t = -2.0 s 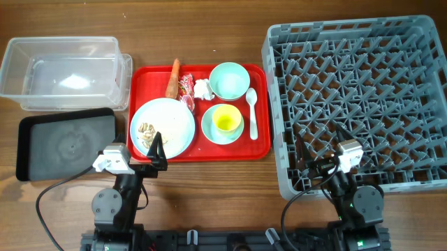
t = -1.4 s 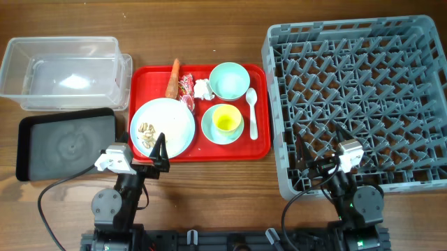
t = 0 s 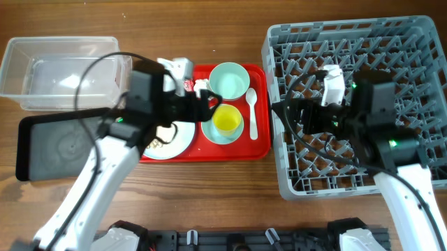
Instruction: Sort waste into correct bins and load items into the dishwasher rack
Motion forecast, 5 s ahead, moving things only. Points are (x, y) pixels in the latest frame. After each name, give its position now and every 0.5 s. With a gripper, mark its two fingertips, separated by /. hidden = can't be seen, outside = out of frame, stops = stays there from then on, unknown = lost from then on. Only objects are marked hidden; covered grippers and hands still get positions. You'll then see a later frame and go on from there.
yellow cup: (227, 119) (228, 117) (210, 98) (209, 96) (233, 110) (280, 129) (299, 141) (298, 144) hidden (300, 151) (300, 151)
light blue bowl: (222, 125) (229, 125) (229, 125) (229, 125) (229, 125) (229, 125) (229, 125) (229, 125) (229, 125) (229, 126) (239, 117)
robot's left gripper: (196, 98)/(220, 99) (216, 118)/(216, 118) (190, 86)/(190, 86) (210, 102)/(210, 102) (209, 99)/(211, 96) (192, 89)/(198, 84) (190, 88)/(198, 83) (190, 89)/(198, 83) (190, 89)/(198, 83) (173, 98)/(189, 85) (89, 119)/(116, 93)
robot's right gripper: (274, 106)/(304, 102) (272, 106)/(301, 104) (249, 94)/(263, 77) (220, 114)/(224, 91) (221, 116)/(226, 99) (306, 130)/(329, 136) (291, 139)/(319, 145) (295, 137)/(318, 142) (281, 146)/(295, 147) (242, 123)/(259, 121) (251, 127)/(251, 127)

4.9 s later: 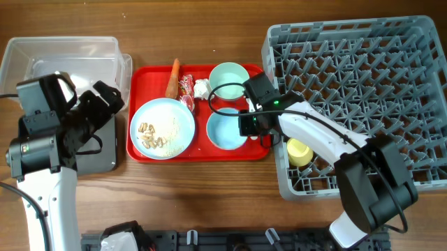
light blue bowl: (227, 129) (285, 69) (394, 64) (368, 61) (329, 62) (325, 63) (323, 63) (323, 63) (323, 63) hidden (323, 63)
mint green bowl: (229, 81) (229, 81) (229, 81) (229, 81) (229, 82) (230, 86) (253, 86) (370, 67) (412, 63) (377, 76) (363, 83)
robot's right gripper: (247, 126)/(247, 126) (317, 74)/(318, 74) (411, 73)/(411, 74) (374, 65)/(374, 65) (287, 57)/(308, 54) (238, 82)/(255, 82) (264, 77)/(264, 78) (438, 62)/(439, 62) (421, 61)/(422, 61) (370, 50)/(386, 47) (241, 79)/(261, 70)

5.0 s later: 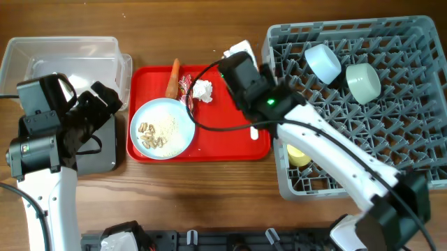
white plastic spoon: (252, 113) (249, 113) (246, 110) (281, 83) (283, 89) (281, 93) stops
robot's left gripper: (88, 120)/(115, 93) (88, 120)/(115, 93) (88, 120)/(115, 93) (88, 120)/(115, 93) (88, 120)/(115, 93) (88, 120)/(115, 93) (88, 120)/(115, 93) (88, 120)/(115, 93) (88, 120)/(115, 93) (150, 77)/(174, 65) (200, 94)/(214, 93)
robot's right gripper: (241, 79)/(261, 70) (242, 117)/(259, 115) (248, 118)/(250, 117) (287, 74)/(290, 74) (266, 80)/(300, 75) (310, 109)/(355, 107) (320, 123)/(362, 119) (309, 129)/(344, 126) stops

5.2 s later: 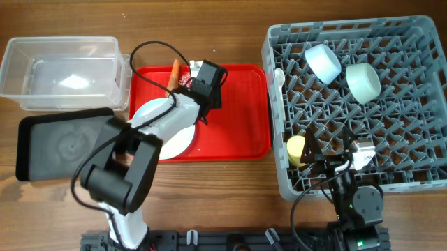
carrot: (173, 79) (173, 79) (173, 79) hidden hidden hidden (67, 128) (74, 139) (87, 133) stops
robot's left gripper: (205, 95)/(206, 95) (139, 57)/(139, 57) (91, 70)/(115, 49) (164, 87)/(185, 85) (168, 83)/(174, 82) (77, 72)/(81, 66) (77, 128)/(80, 122) (85, 146)/(88, 132) (127, 86)/(149, 68) (185, 83)/(206, 84) (192, 92)/(194, 92)

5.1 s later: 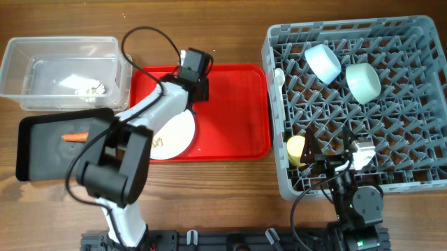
red candy wrapper: hidden (96, 78) (78, 81) (59, 84) stops
light blue plate: (162, 128) (162, 128) (162, 128) (162, 128) (142, 127) (122, 126) (91, 128) (74, 126) (63, 122) (106, 106) (201, 73)
peanut shells and rice: (156, 135) (156, 135) hidden hidden hidden hidden hidden (75, 153) (81, 154) stops
robot's left gripper: (192, 88)/(192, 88) (88, 58)/(90, 54) (124, 84)/(140, 71) (188, 118)/(197, 118) (188, 121)/(188, 121) (175, 114)/(175, 114) (107, 103)/(107, 103) (82, 97)/(82, 97) (45, 115)/(45, 115) (92, 102)/(92, 102) (232, 82)/(232, 82)

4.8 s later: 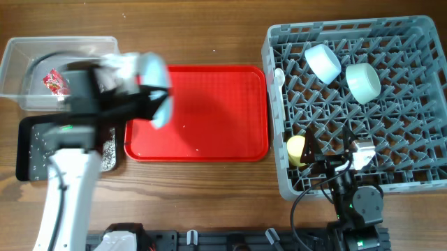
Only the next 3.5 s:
light blue plate: (156, 89) (268, 48) (288, 69) (291, 96) (299, 102) stops
robot's left gripper: (171, 90)/(171, 90) (278, 55)/(278, 55) (292, 61)/(293, 61) (261, 73)/(279, 61) (163, 104)/(195, 91) (131, 102)/(170, 93) (116, 124)/(151, 121) (123, 133)/(156, 132)

